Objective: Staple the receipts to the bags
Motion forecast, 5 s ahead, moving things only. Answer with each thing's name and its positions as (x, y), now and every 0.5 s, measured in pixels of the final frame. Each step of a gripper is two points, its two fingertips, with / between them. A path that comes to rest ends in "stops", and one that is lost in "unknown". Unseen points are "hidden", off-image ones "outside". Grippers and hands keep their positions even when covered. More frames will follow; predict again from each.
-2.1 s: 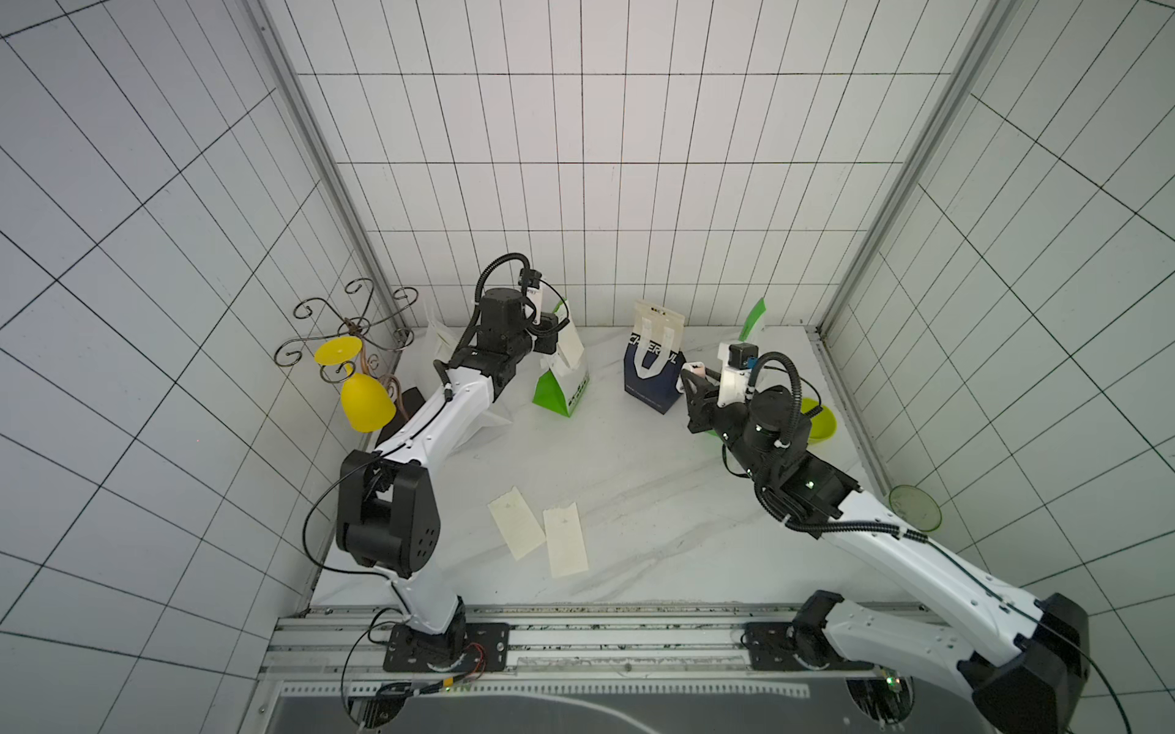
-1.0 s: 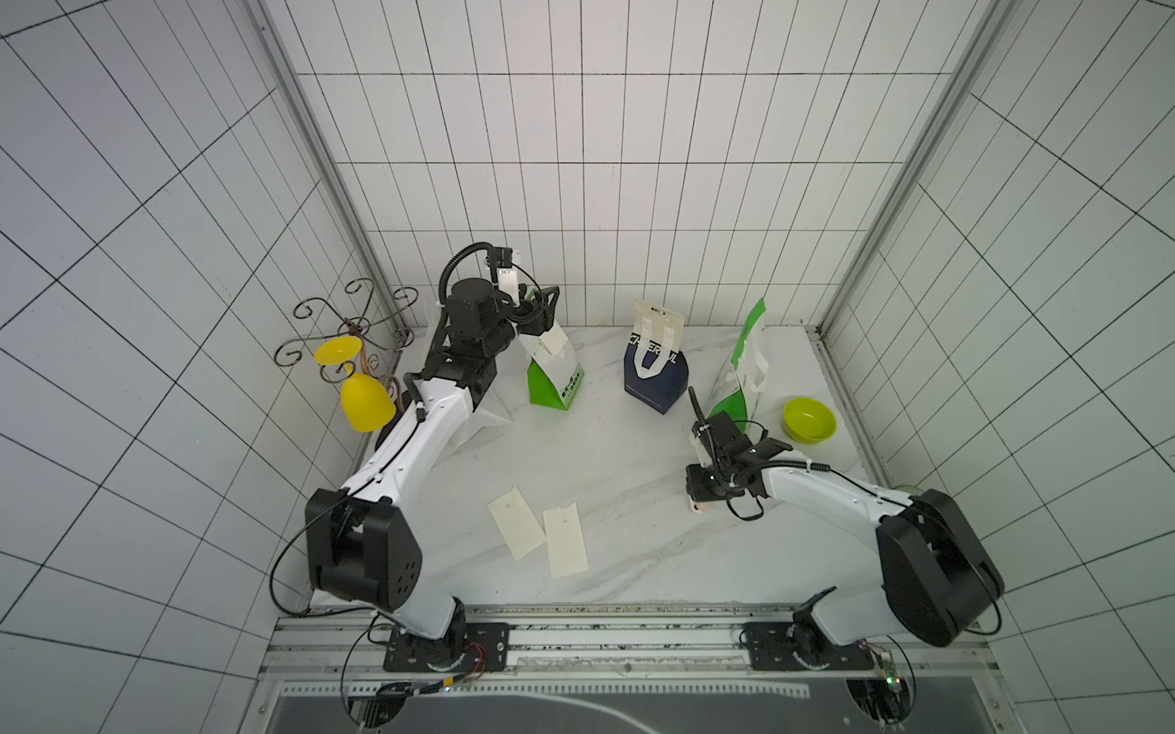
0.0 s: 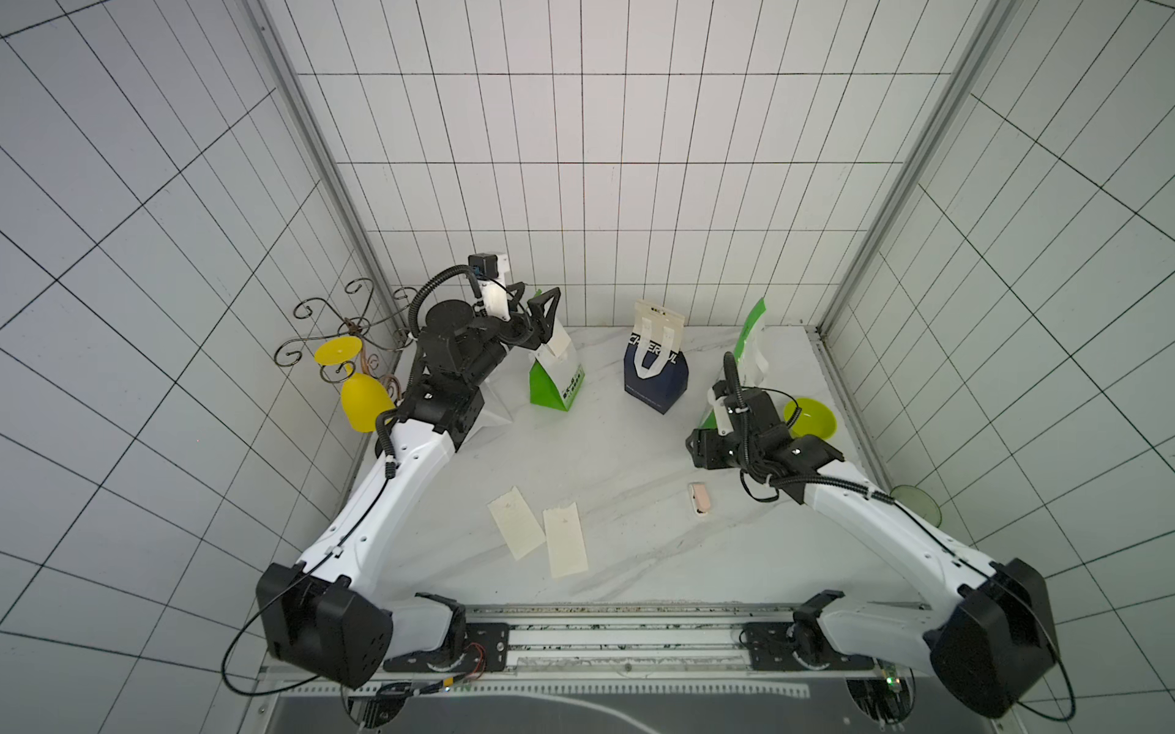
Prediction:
navy bag with white handles: (655, 361) (655, 361) (655, 360) (649, 370) (635, 392) (621, 415) (611, 427) stops
robot's left gripper: (524, 286)/(558, 292) (522, 324)/(553, 329) (525, 342)/(556, 351) (528, 345)/(558, 353) (527, 349)/(558, 357) (521, 346)/(552, 356) (519, 349)/(550, 359) (515, 351)/(547, 362) (472, 355)/(509, 362) (474, 364)/(512, 373) (477, 367)/(514, 376)
robot's right gripper: (688, 444)/(717, 442) (684, 309)/(714, 306) (669, 314)/(692, 309) (663, 313)/(676, 309) (658, 311)/(659, 311) (629, 366)/(629, 365) (616, 399)/(617, 383) (628, 352)/(639, 326) (598, 488)/(610, 463) (585, 549)/(601, 531) (568, 521)/(584, 507)

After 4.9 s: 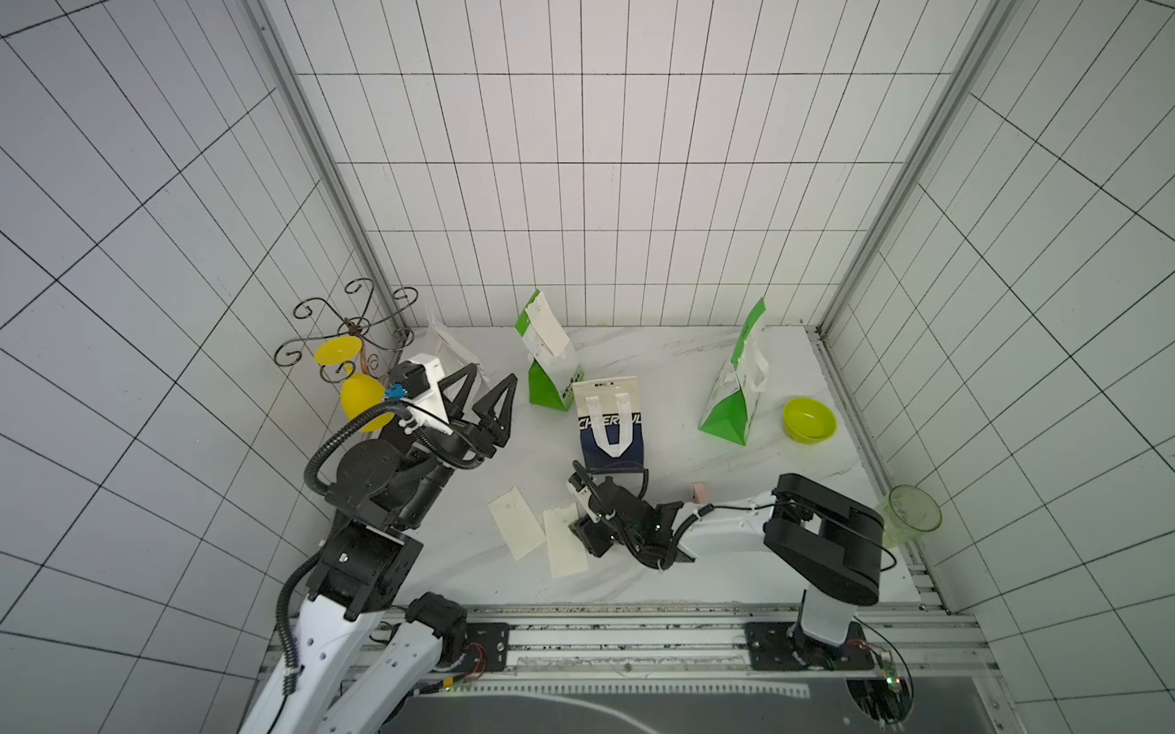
cream paper receipt: (566, 539) (564, 547) (566, 538) (567, 549) (565, 555) (561, 553) (573, 533) (613, 485) (622, 480) (625, 475) (615, 462)
robot's left gripper: (476, 366)/(513, 375) (479, 368)/(516, 377) (487, 368)/(523, 377) (495, 373)/(530, 384) (465, 373)/(504, 382) (449, 376)/(491, 386) (456, 376)/(498, 386) (527, 378)/(560, 396) (610, 426)/(625, 443) (618, 434)/(625, 441) (616, 437)/(617, 438)
robot's right gripper: (572, 527)/(589, 512) (566, 515)/(568, 513) (568, 501)/(569, 500) (590, 505)/(591, 504) (569, 539)/(585, 522) (559, 535)/(571, 521) (574, 528)/(574, 527) (639, 443)/(639, 442) (642, 441)/(643, 440) (634, 440)/(635, 439) (632, 439)/(653, 420)

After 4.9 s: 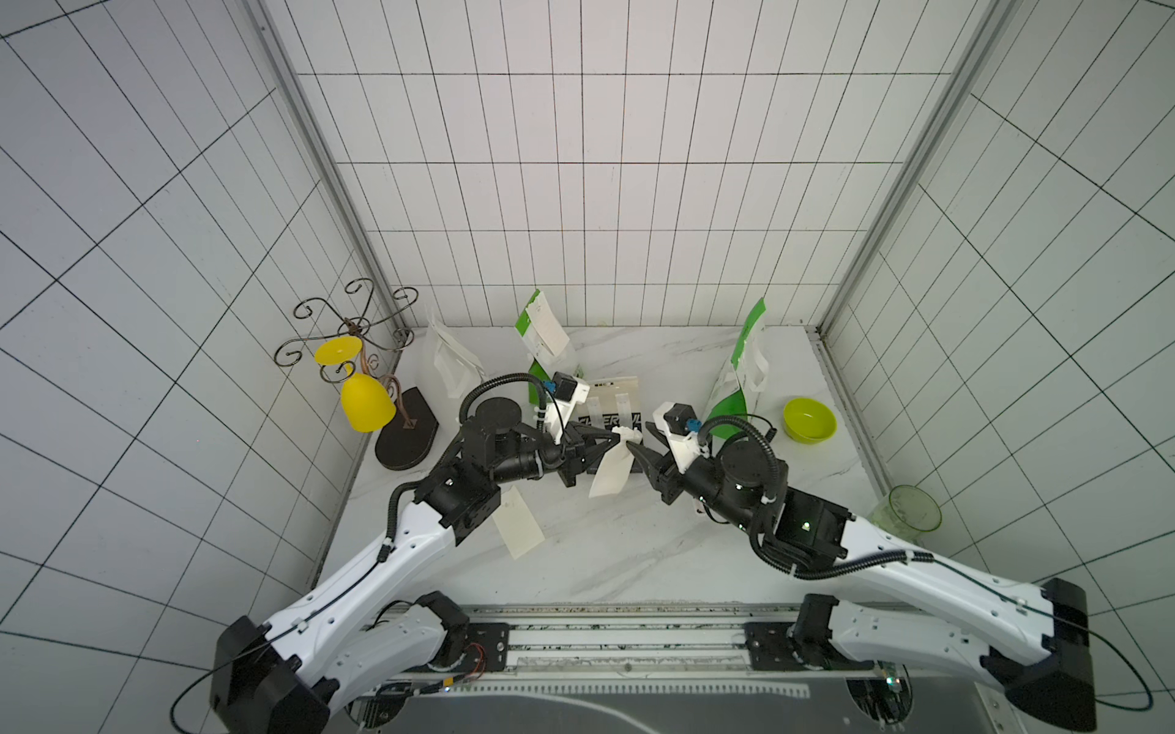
cream paper receipt: (615, 462) (614, 461) (619, 470) (624, 464) (651, 433) (641, 427) (631, 420) (628, 416) stops
robot's left gripper: (618, 437)/(619, 438) (611, 434)/(612, 435) (616, 442)/(617, 443) (615, 441)/(616, 443) (564, 376)/(586, 389) (569, 354)/(591, 364) (594, 353)/(611, 367) (606, 361)/(622, 379) (612, 368)/(626, 384) stops
robot's right gripper: (628, 442)/(646, 426) (644, 444)/(657, 417) (630, 455)/(633, 438) (636, 438)/(636, 437) (662, 411)/(663, 411) (652, 409)/(653, 409) (636, 403)/(636, 402) (631, 393)/(632, 393) (632, 386)/(633, 386) stops

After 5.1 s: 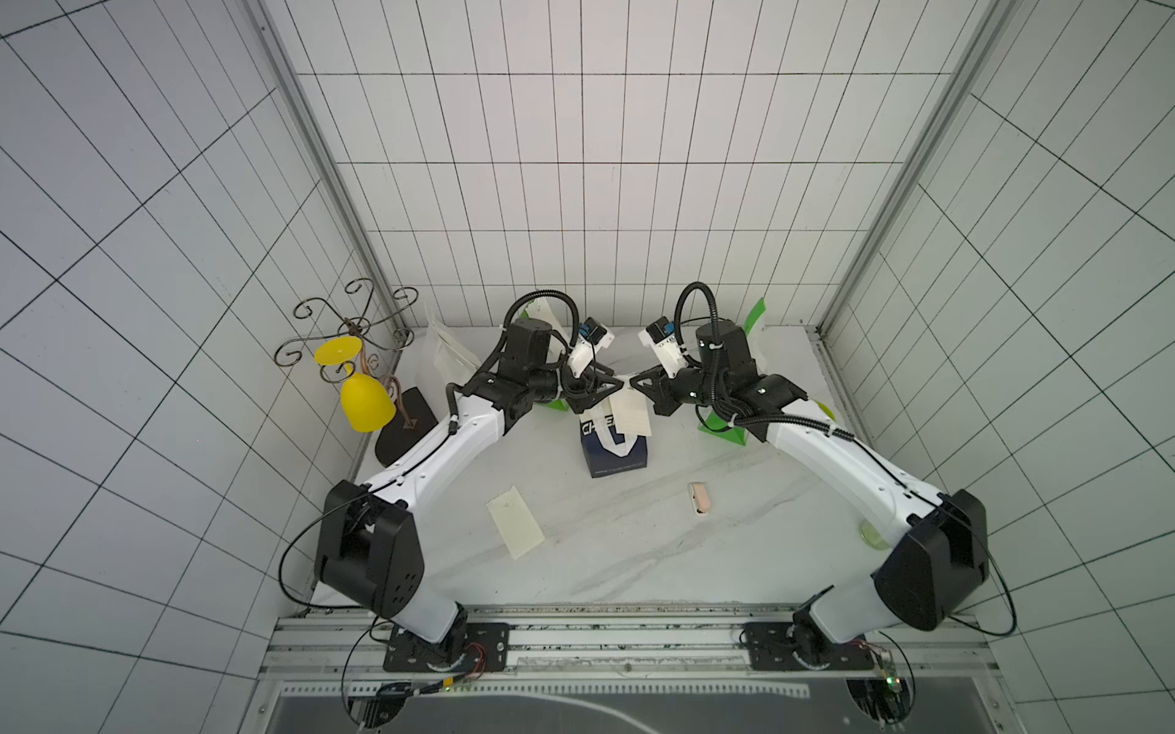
navy bag with white handles: (611, 428) (613, 429) (611, 429) (609, 429) (603, 432) (597, 435) (598, 436) (600, 438) (614, 439) (624, 444) (626, 446)
pink stapler: (699, 497) (699, 497) (699, 497) (699, 497) (699, 497) (699, 497) (694, 473) (680, 412) (658, 360) (639, 359) (632, 363)
cream paper receipt: (632, 407) (630, 406) (628, 401) (626, 395) (620, 391) (613, 391) (614, 392) (616, 396) (626, 396) (631, 407) (630, 409)
robot's left gripper: (614, 375)/(623, 386) (615, 379)/(620, 385) (618, 383)/(619, 384) (615, 383)/(616, 384) (603, 379)/(604, 380) (598, 379)/(600, 380) (598, 379)/(600, 380) (601, 382)/(602, 383) (607, 381)/(608, 382) stops
robot's right gripper: (632, 381)/(632, 381) (633, 381)/(633, 381) (636, 376)/(650, 367) (658, 357)/(682, 351) (677, 446)/(700, 444) (691, 489)/(713, 487) (695, 497)/(706, 496) (675, 421)/(686, 419) (645, 349)/(655, 344) (619, 357)/(629, 352) (615, 359)/(625, 353)

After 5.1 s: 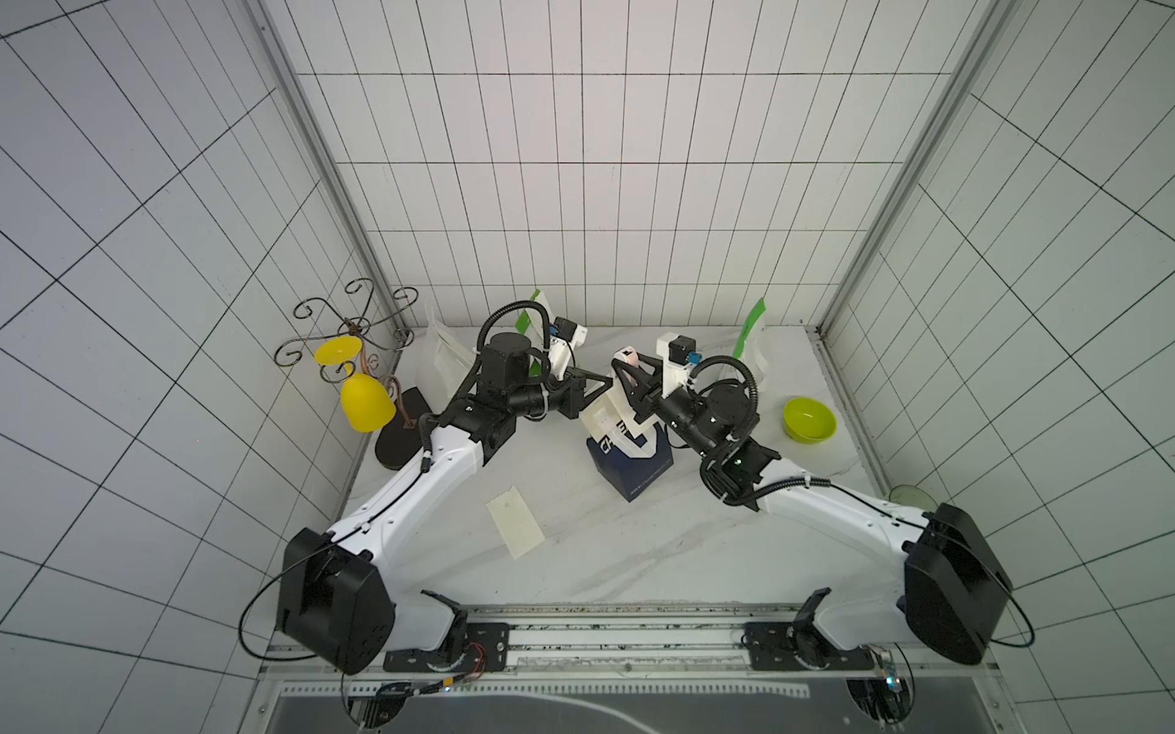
navy bag with white handles: (626, 446) (628, 448) (628, 448) (628, 448) (622, 444) (621, 440) (625, 440) (626, 440) (624, 443) (633, 468) (637, 490)
pink stapler: (632, 363) (635, 360) (626, 352) (622, 354) (624, 356) (626, 365) (629, 370) (630, 373) (629, 384) (637, 414) (643, 433)
cream paper receipt: (630, 409) (631, 409) (632, 409) (632, 409) (628, 407) (626, 407) (629, 409) (631, 411) (631, 417) (639, 446) (646, 470)
robot's left gripper: (611, 382)/(612, 383) (611, 383)/(612, 383) (611, 383)/(612, 384) (610, 383)/(611, 384) (608, 382)/(608, 383) (607, 386)/(608, 387) (610, 389)/(611, 390) (613, 392)/(614, 392) (607, 392)/(607, 393) (614, 418)/(614, 419) (622, 436)/(622, 438)
robot's right gripper: (615, 359)/(625, 353) (619, 357)/(629, 351) (610, 344)/(620, 338) (608, 352)/(619, 346) (611, 354)/(622, 348) (614, 364)/(624, 358) (617, 367)/(628, 361) (617, 373)/(639, 361) (641, 380)/(666, 363) (648, 421)/(665, 387) (628, 451)/(637, 417)

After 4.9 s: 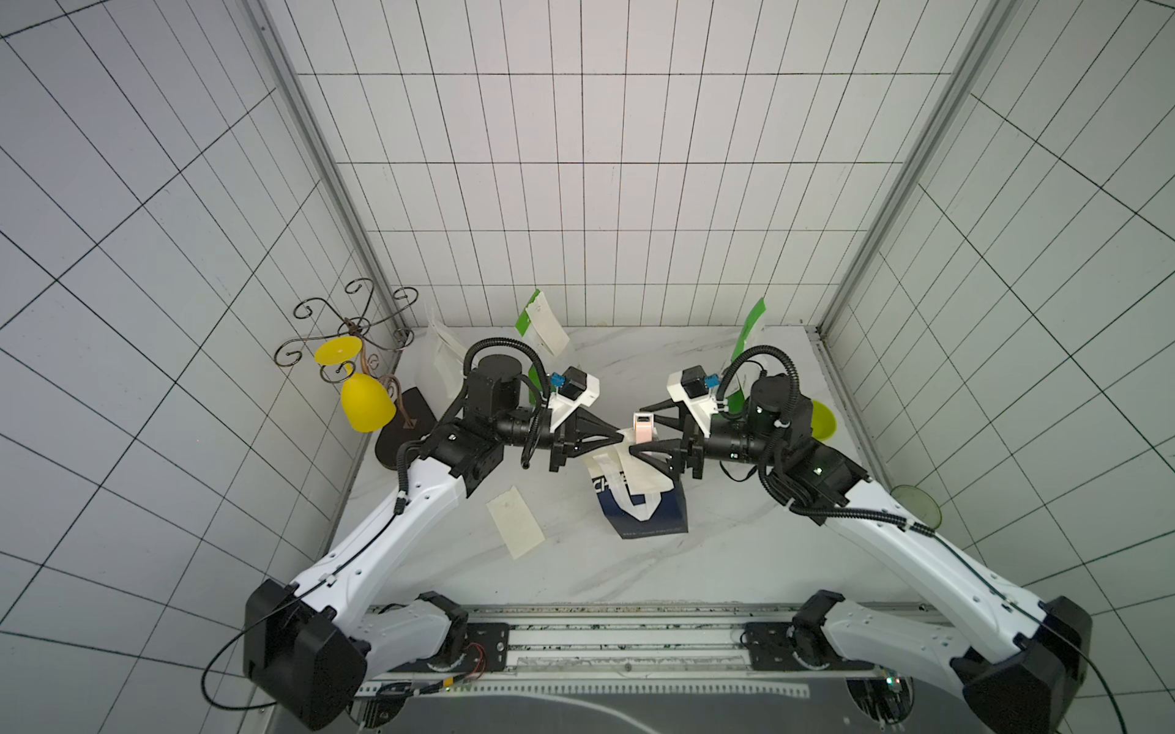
navy bag with white handles: (637, 490) (637, 489) (637, 488) (635, 483) (643, 477) (640, 460) (638, 450) (637, 450) (643, 436) (646, 407) (647, 375)
pink stapler: (643, 433) (644, 434) (643, 437) (643, 431) (648, 428) (645, 402) hidden hidden hidden hidden hidden
cream paper receipt: (646, 470) (646, 471) (646, 473) (644, 468) (648, 464) (646, 440) (644, 426) (644, 424) (647, 405) (653, 375) (659, 343)
robot's left gripper: (621, 435)/(622, 437) (622, 440)/(622, 442) (622, 441)/(622, 442) (622, 439)/(622, 441) (626, 432)/(626, 434) (625, 403)/(626, 405) (625, 401)/(626, 402) (625, 402)/(626, 404) (629, 392)/(630, 393) (622, 332)/(623, 333) (643, 305)/(644, 306)
robot's right gripper: (630, 448)/(640, 413) (627, 455)/(633, 418) (625, 453)/(630, 410) (625, 443)/(626, 428) (625, 433)/(634, 391) (631, 378)/(659, 351) (622, 376)/(643, 362) (627, 371)/(639, 364) (648, 348)/(662, 344) (703, 360)/(717, 357) (717, 377)/(731, 375)

